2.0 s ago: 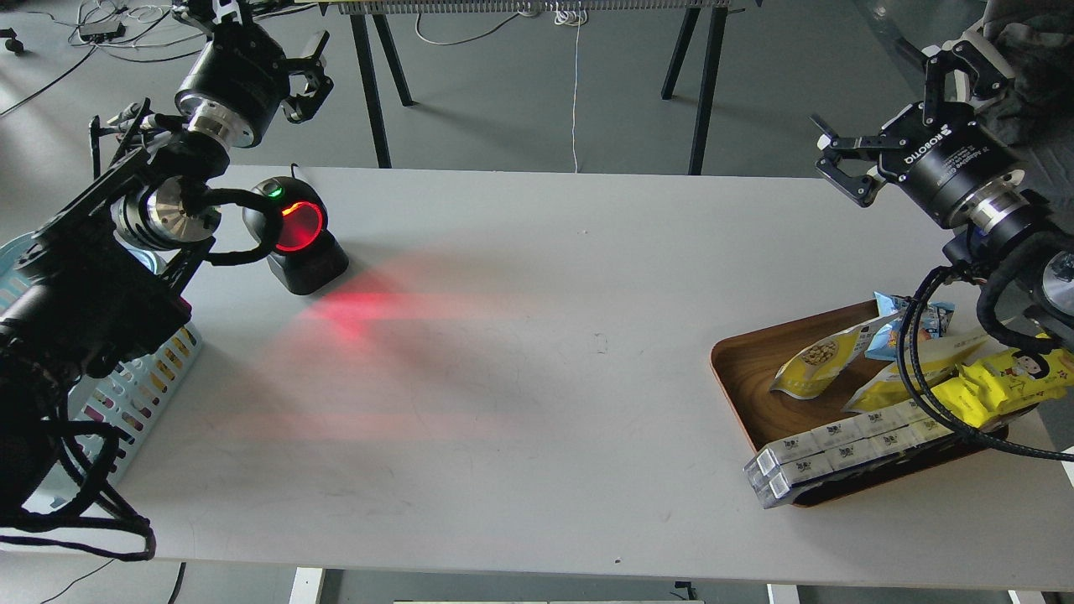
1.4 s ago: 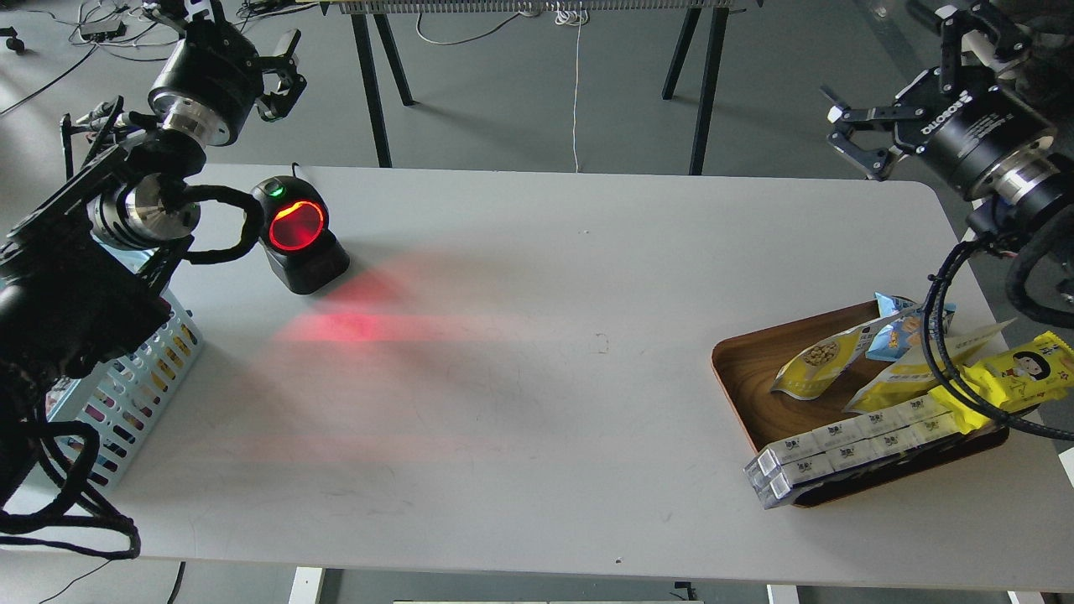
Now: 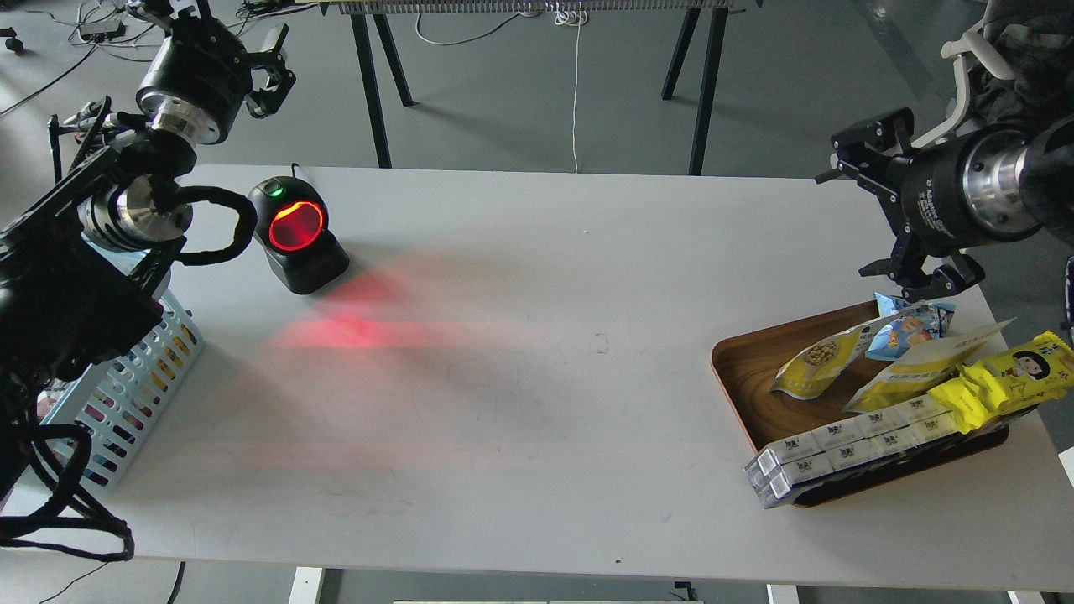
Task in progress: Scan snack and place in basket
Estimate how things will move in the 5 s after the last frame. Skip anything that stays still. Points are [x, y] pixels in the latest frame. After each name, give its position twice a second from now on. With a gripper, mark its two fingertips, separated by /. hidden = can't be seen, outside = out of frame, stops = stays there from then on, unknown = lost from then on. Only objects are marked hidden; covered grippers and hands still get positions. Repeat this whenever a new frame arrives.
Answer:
yellow and white snack pouch: [827, 357] [827, 357] [827, 357] [827, 358] [826, 356] [831, 321] [781, 252] [625, 267] [554, 324] [555, 342] [555, 342]
robot's left gripper: outside/[293, 44] outside/[290, 44] outside/[296, 48] outside/[296, 49] outside/[297, 50] outside/[293, 51] outside/[293, 53] outside/[294, 52] outside/[293, 51] outside/[290, 51] outside/[222, 38]
robot's right gripper: [826, 169]/[864, 255] [835, 225]/[866, 303] [859, 261]/[884, 338] [818, 323]/[829, 361] [829, 343]/[830, 348] [843, 317]/[843, 317] [813, 193]/[813, 193] [644, 225]/[645, 225] [561, 292]/[562, 298] [546, 248]/[570, 315] [621, 109]/[628, 193]

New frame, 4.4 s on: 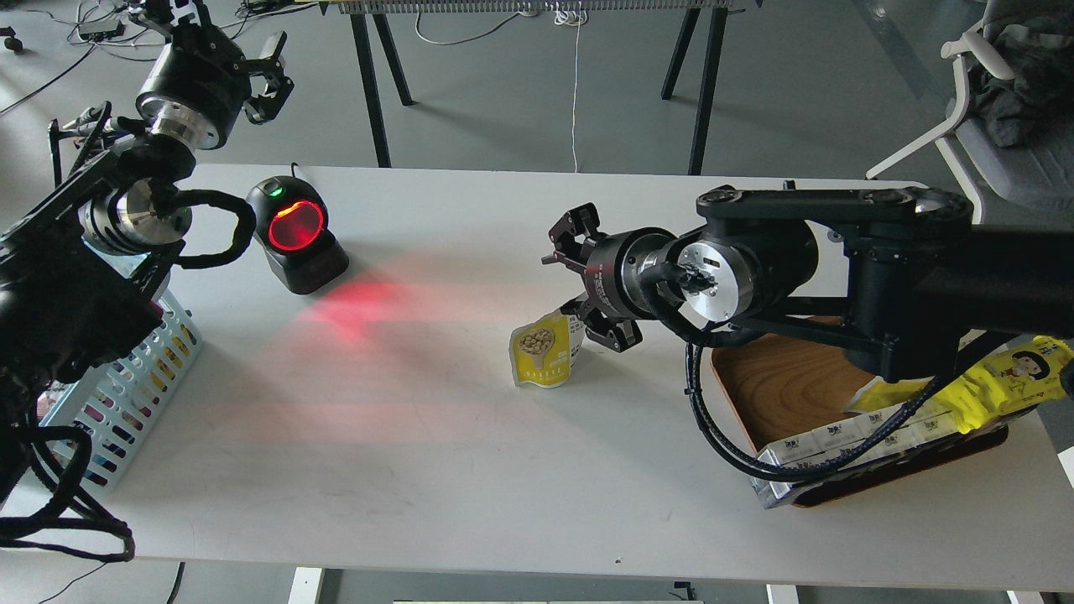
yellow and white snack pouch: [555, 342] [555, 342] [555, 342] [555, 342] [555, 342] [555, 342] [556, 342] [559, 342] [555, 342] [502, 299] [417, 253]
robot's left gripper: outside/[291, 51] outside/[228, 45] outside [233, 22]/[190, 45] [433, 199]/[372, 151] [560, 282]/[502, 224] [572, 304]/[519, 246] [565, 338]/[562, 335] [557, 320]/[557, 320] [487, 267]/[487, 267] [397, 221]/[397, 221]
robot's right gripper: [546, 252]/[570, 317] [608, 130]/[618, 211] outside/[727, 68] [887, 19]/[814, 88] [934, 38]/[854, 99] [928, 46]/[850, 108] [905, 52]/[829, 112] [891, 56]/[816, 116] [891, 54]/[816, 113] [894, 46]/[818, 106] [894, 43]/[817, 103]

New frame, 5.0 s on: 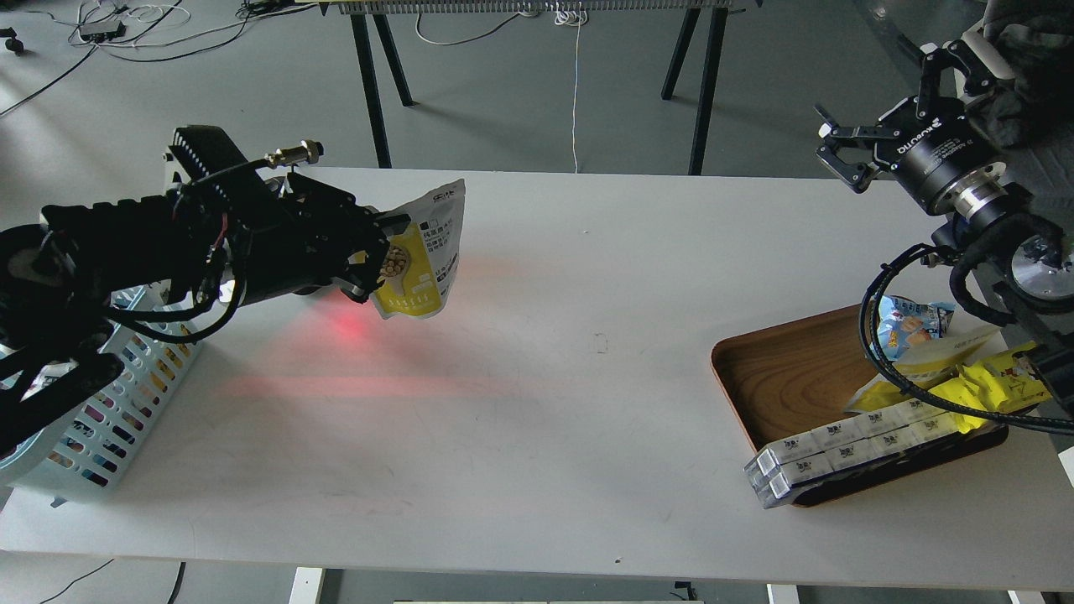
yellow and white snack pouch: [418, 253] [401, 247] [399, 233] [419, 266] [420, 265] [434, 242] [412, 262] [368, 258] [328, 211] hidden hidden
robot's left gripper: [399, 222]/[399, 222] [377, 210]/[377, 210] [371, 199]/[371, 199] [398, 217]/[398, 217] [398, 230]/[398, 230] [417, 196]/[417, 196] [395, 226]/[395, 226] [352, 223]/[352, 223] [324, 169]/[324, 169] [22, 130]/[22, 130] outside
robot's right gripper: [894, 42]/[817, 103] [893, 44]/[817, 104] [892, 44]/[816, 105] [892, 46]/[816, 106] [891, 47]/[815, 107] [876, 52]/[801, 111] [874, 53]/[800, 112] [874, 52]/[799, 111] [873, 52]/[799, 111] [865, 55]/[792, 114] [844, 59]/[772, 118]

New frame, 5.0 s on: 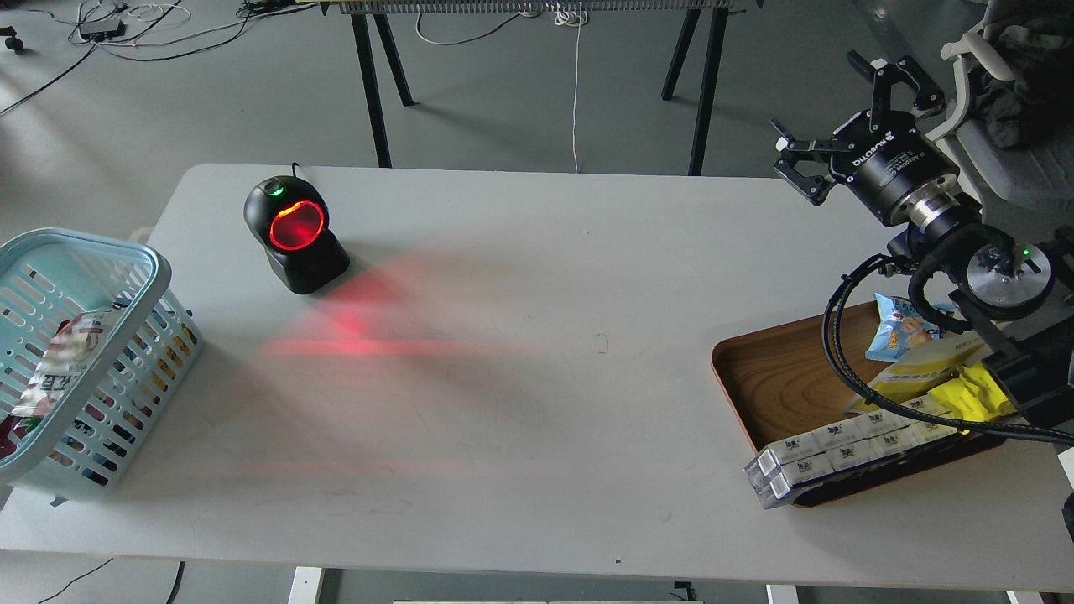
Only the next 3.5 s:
yellow and white snack pouch: hidden hidden [3, 369] [12, 369] [16, 405] stops
robot's left gripper: outside outside outside outside outside [57, 48]/outside outside/[198, 19] outside/[273, 48]
robot's right gripper: [843, 59]/[772, 118] [837, 61]/[766, 120] [836, 63]/[765, 122] [831, 65]/[761, 124] [829, 65]/[759, 124] [829, 51]/[758, 111] [831, 47]/[760, 108] [859, 25]/[784, 90]

